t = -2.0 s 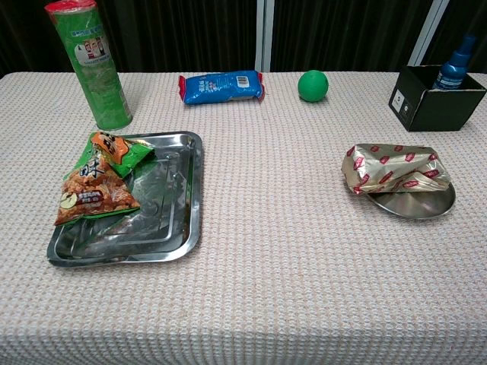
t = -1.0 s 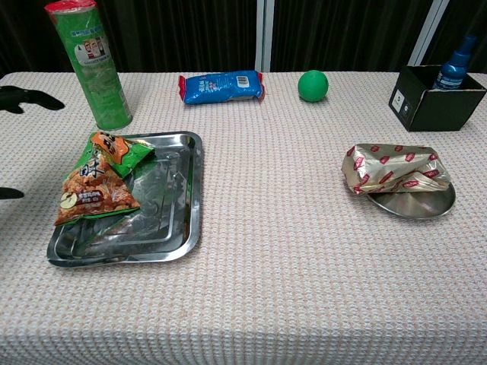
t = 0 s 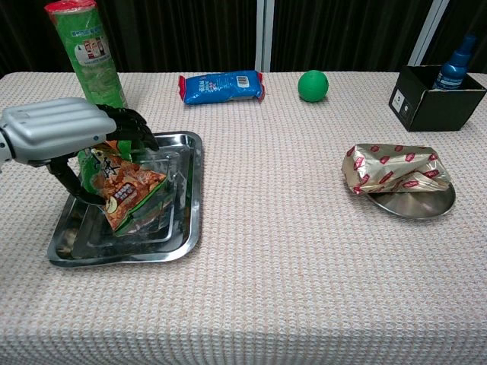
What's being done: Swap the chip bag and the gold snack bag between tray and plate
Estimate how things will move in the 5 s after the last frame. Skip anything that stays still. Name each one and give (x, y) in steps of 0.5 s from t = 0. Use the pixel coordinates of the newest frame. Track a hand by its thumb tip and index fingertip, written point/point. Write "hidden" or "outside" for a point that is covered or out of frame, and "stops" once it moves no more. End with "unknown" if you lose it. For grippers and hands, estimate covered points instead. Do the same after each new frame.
green and orange chip bag: (119, 181) (119, 167) (148, 138) (234, 100) (269, 143) (274, 150) stops
gold snack bag: (393, 169) (393, 169) (393, 169) (393, 169) (393, 169) (393, 169) (393, 169) (395, 169) (400, 171) (395, 136) (308, 199)
round steel plate: (407, 188) (407, 188) (407, 188) (407, 188) (407, 188) (407, 188) (407, 188) (409, 190) (421, 198) stops
left robot hand: (104, 202)/(157, 149) (119, 185)/(135, 165) (154, 143)/(170, 115) (245, 106)/(258, 77) (274, 128)/(297, 104) (197, 113)/(240, 43) (38, 160)/(71, 81) outside outside outside outside
right robot hand: outside outside outside outside outside outside outside (409, 196)/(366, 126) (390, 189)/(370, 147) (382, 152)/(364, 107) (307, 218)/(271, 169)

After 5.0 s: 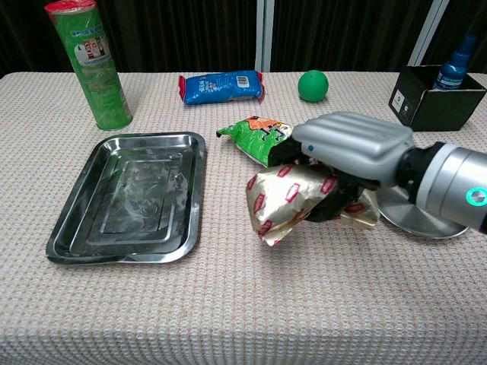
green and orange chip bag: (274, 150) (274, 150) (274, 150) (275, 148) (282, 131) (321, 101) (412, 142) (423, 170) (421, 188) stops
gold snack bag: (308, 199) (270, 204) stops
right robot hand: (307, 218)/(271, 169) (283, 209)/(223, 116) (275, 154)/(253, 68) (259, 163)/(251, 99) (275, 146)/(265, 105) (314, 113)/(309, 74) (411, 153)/(399, 118) (412, 178)/(394, 133) (409, 200)/(383, 106) outside outside

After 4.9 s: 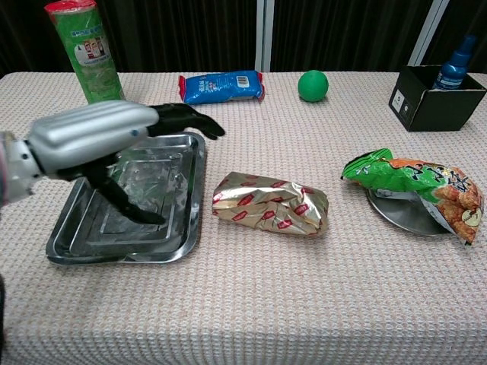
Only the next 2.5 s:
gold snack bag: (270, 204) (270, 204) (265, 213) (195, 148) (148, 167) (120, 179)
left robot hand: (164, 221)/(224, 134) (243, 232)/(301, 157) (254, 228)/(281, 198) (200, 156)/(212, 129) (86, 165)/(110, 98) (17, 170)/(49, 80)

